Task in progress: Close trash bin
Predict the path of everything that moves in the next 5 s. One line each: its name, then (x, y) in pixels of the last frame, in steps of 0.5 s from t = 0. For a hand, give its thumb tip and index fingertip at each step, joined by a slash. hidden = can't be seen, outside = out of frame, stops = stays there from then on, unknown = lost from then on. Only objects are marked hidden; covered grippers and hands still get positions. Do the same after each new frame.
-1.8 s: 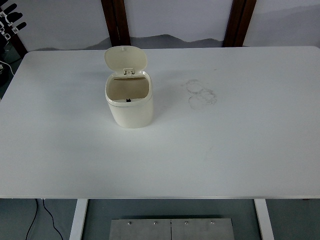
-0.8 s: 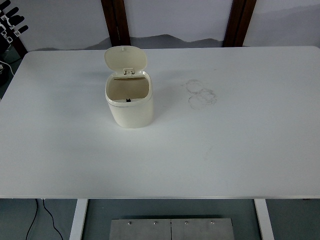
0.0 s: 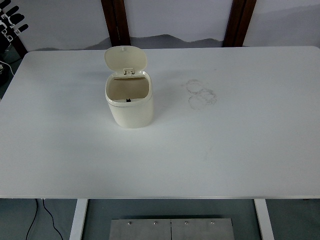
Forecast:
cream trash bin with hinged lid: (129, 89) (129, 89) (129, 89) (129, 89) (129, 89) (129, 89) (129, 89) (129, 89) (129, 90) (129, 95) (129, 99)
black and white robot hand: (24, 17)/(10, 1) (29, 5)/(19, 0) (89, 17)/(79, 0) (121, 30)/(114, 4) (148, 41)/(146, 6) (141, 49)/(140, 17) (144, 50)/(144, 18) (138, 54)/(139, 22) (140, 57)/(142, 26) (145, 69)/(147, 40) (146, 86)/(149, 59)

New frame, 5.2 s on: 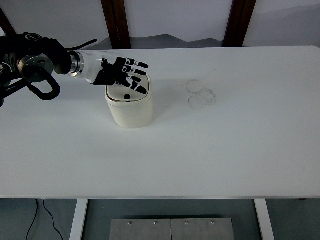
cream trash bin with hinged lid: (129, 100) (128, 100) (128, 100) (129, 100) (129, 100) (128, 100) (125, 101) stops
black and white robot hand: (146, 92)/(149, 67) (145, 92)/(147, 66) (143, 91)/(146, 63) (137, 92)/(141, 65) (134, 100)/(138, 74) (133, 103)/(137, 76) (133, 103)/(136, 76) (135, 92)/(138, 65) (132, 72)/(135, 42) (127, 35)/(126, 10) (116, 11)/(109, 0)

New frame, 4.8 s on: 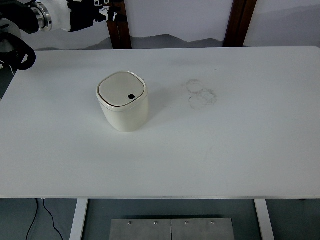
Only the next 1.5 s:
black and white robot hand: (126, 19)/(122, 0) (102, 1)/(92, 0) (66, 2)/(53, 0) (65, 8)/(52, 0)

